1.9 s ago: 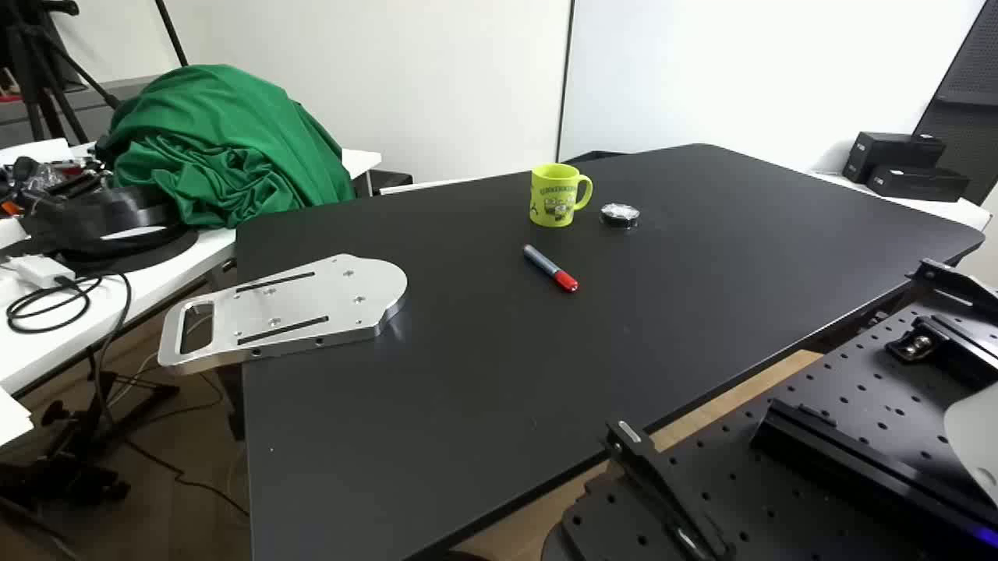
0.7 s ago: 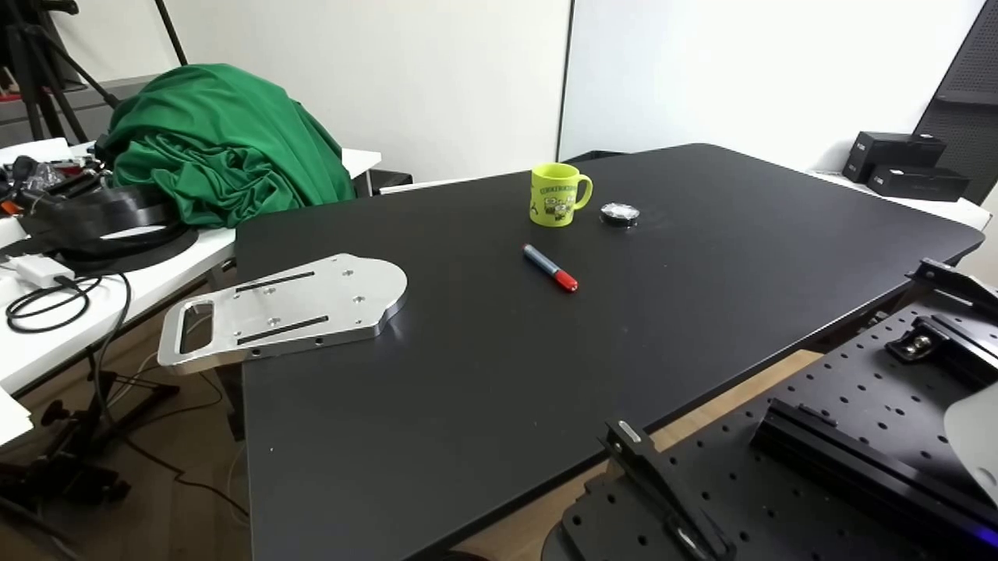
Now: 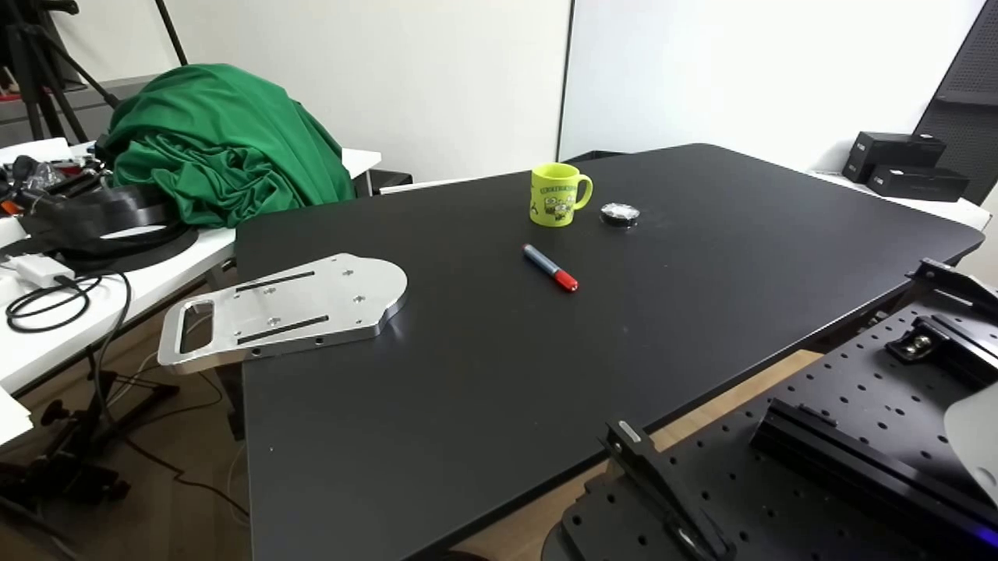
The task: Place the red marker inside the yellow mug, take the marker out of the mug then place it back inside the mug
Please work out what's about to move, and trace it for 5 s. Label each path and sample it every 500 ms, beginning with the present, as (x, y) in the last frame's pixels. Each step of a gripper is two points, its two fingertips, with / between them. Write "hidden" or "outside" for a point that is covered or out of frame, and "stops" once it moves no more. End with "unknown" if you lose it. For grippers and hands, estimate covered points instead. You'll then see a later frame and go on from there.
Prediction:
red marker: (550, 268) (550, 268) (550, 268) (550, 268) (550, 268) (550, 268) (550, 268) (550, 268) (548, 269) (553, 266) (557, 241)
gripper: outside outside (516, 46)/(467, 52) (527, 74)/(481, 84) (536, 106)/(491, 117) (549, 195)/(503, 205) (544, 236)/(498, 244) (544, 245)/(498, 254) (539, 257)/(511, 262) (541, 259)/(530, 261) (551, 233)/(540, 235)

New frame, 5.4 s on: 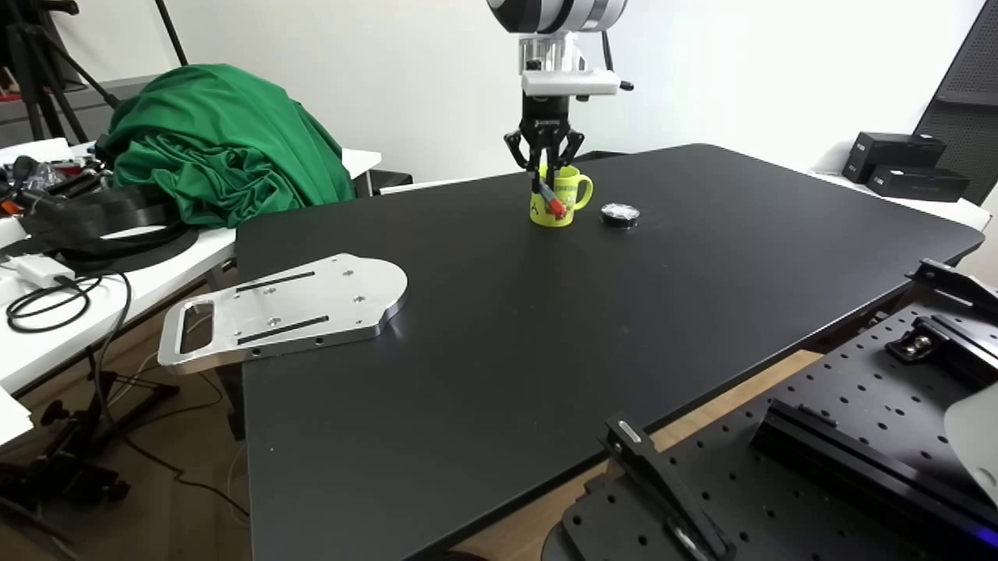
red marker: (550, 199) (555, 165) (558, 137) (546, 145) (545, 140) (545, 136) (546, 133) (557, 141) (562, 148) (559, 163) (560, 181)
gripper: (548, 190)/(537, 190) (552, 155)/(540, 153) (565, 149)/(553, 144) (552, 158)/(543, 152) (539, 148)/(532, 141) (544, 149)/(538, 142) (554, 156)/(548, 150) (568, 164)/(563, 158) (571, 170)/(565, 164) (569, 176)/(563, 170) (574, 178)/(560, 163)

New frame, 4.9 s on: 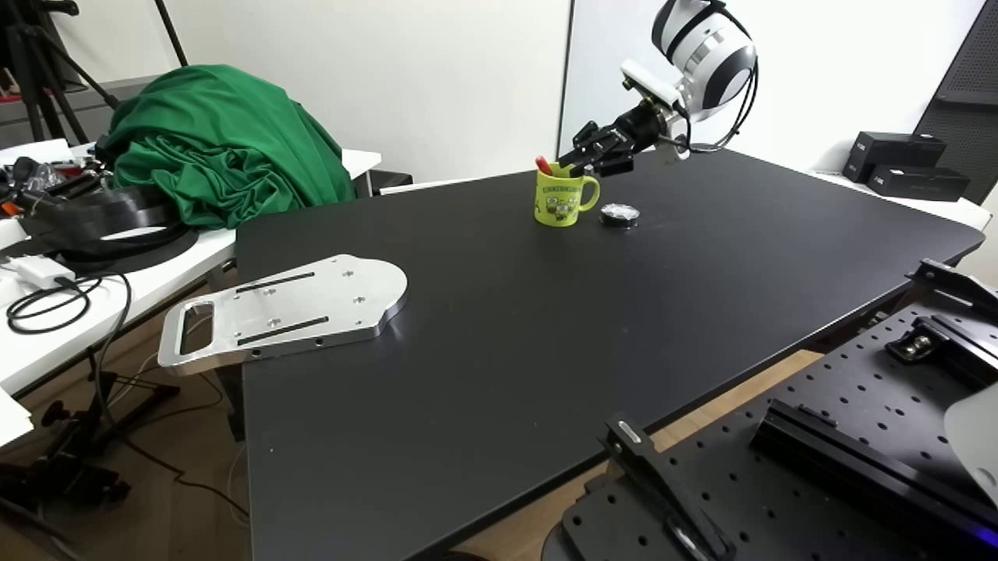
red marker: (555, 182) (569, 181) (571, 185) stops
gripper: (572, 177)/(561, 166) (579, 179)/(557, 154) (564, 151)/(539, 121) (570, 133)/(529, 104) (588, 142)/(541, 121) (601, 143)/(557, 130) (619, 142)/(576, 133) (623, 145)/(581, 140) (618, 147)/(574, 144) (610, 155)/(567, 152) (604, 164)/(569, 162)

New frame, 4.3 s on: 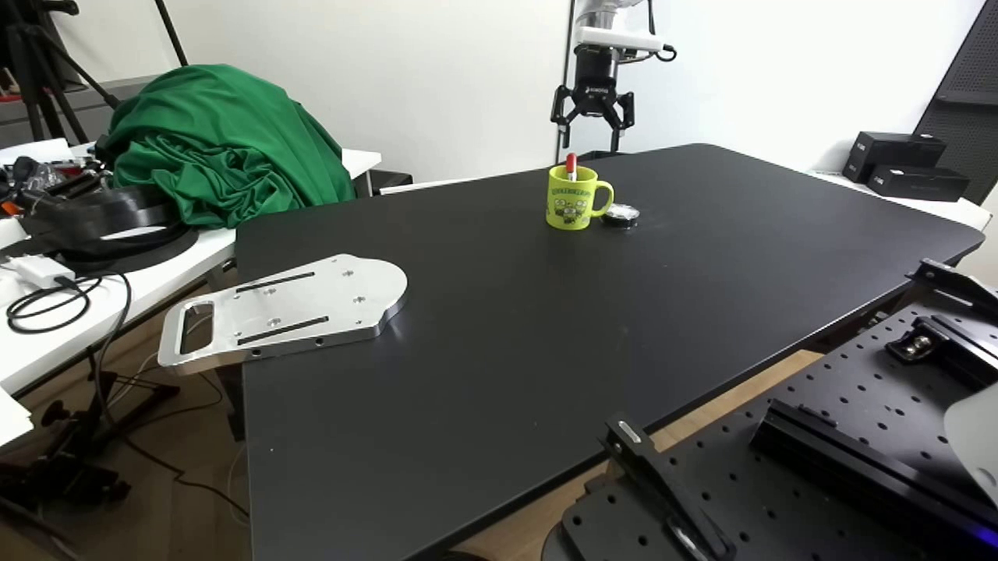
red marker: (571, 185) (575, 185) (580, 184) (582, 179) (579, 156) (590, 133) (636, 131) (697, 159) (735, 198) (732, 220) (727, 234)
gripper: (612, 152)/(568, 148) (608, 161)/(566, 158) (595, 166)/(574, 165) (589, 161)/(579, 161) (584, 137)/(574, 136) (593, 105)/(583, 104) (640, 100)/(630, 99) (714, 137)/(703, 136) (750, 182)/(738, 180) (746, 202)/(734, 201) (730, 207)/(699, 205)

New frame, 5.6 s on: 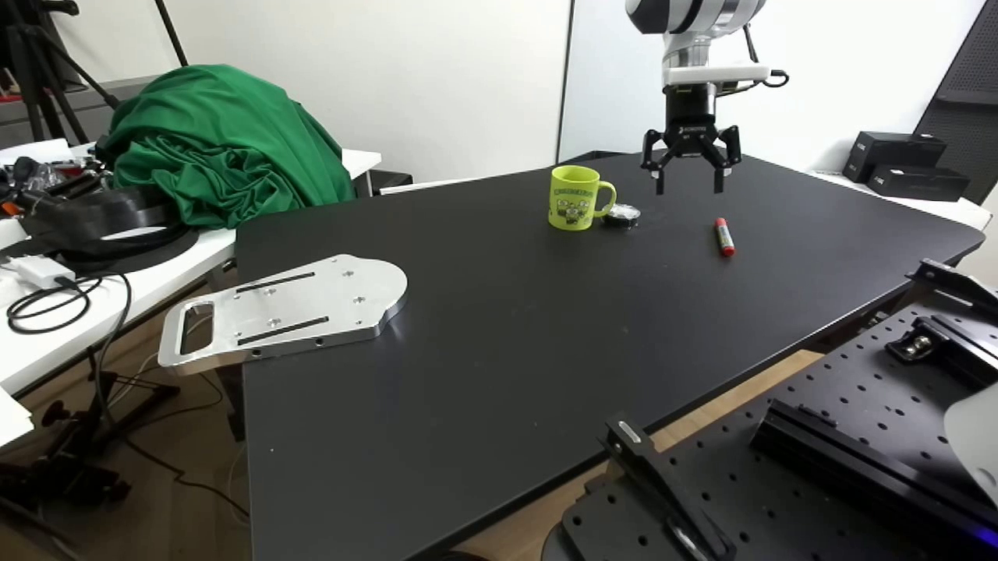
gripper: (715, 192)/(662, 194) (754, 183)/(695, 187) (776, 161)/(721, 171) (780, 166)/(722, 169) (780, 169)/(722, 171) (778, 174)/(720, 175) (762, 200)/(706, 194) (765, 216)/(710, 211) (766, 231)/(712, 227) (762, 246)/(710, 242) (746, 249)/(720, 247)

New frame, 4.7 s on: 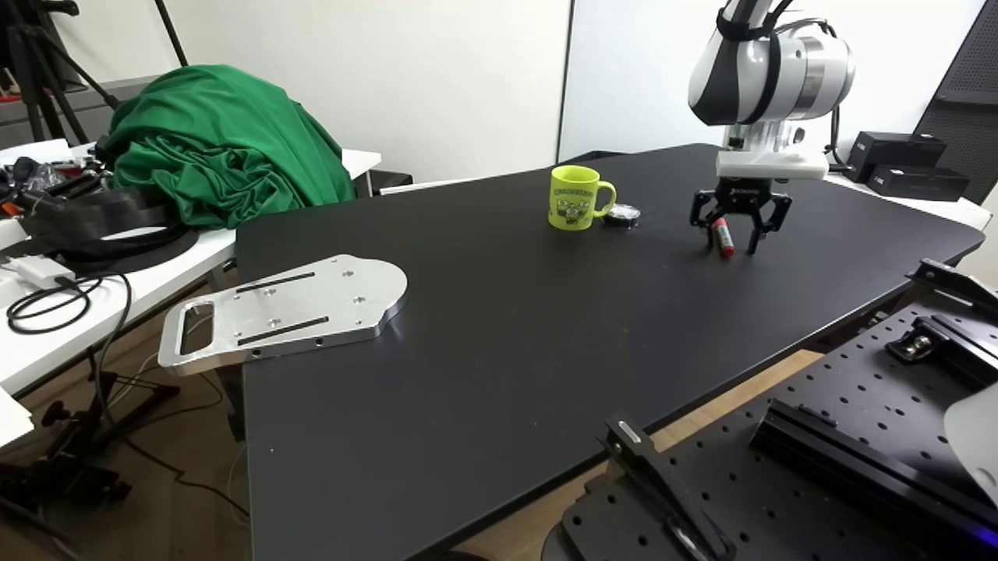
red marker: (725, 237) (731, 237) (723, 228) (675, 191) (644, 153) (622, 137) (601, 143) (587, 138) (582, 139) (583, 158) (577, 182)
gripper: (750, 249)/(710, 246) (746, 249)/(732, 249) (733, 241)/(718, 241) (678, 202)/(665, 202) (646, 160)/(632, 160) (626, 138)/(611, 139) (604, 151)/(591, 149) (579, 138)/(567, 135) (580, 137)/(568, 135) (581, 159)/(569, 156) (579, 181)/(565, 177)

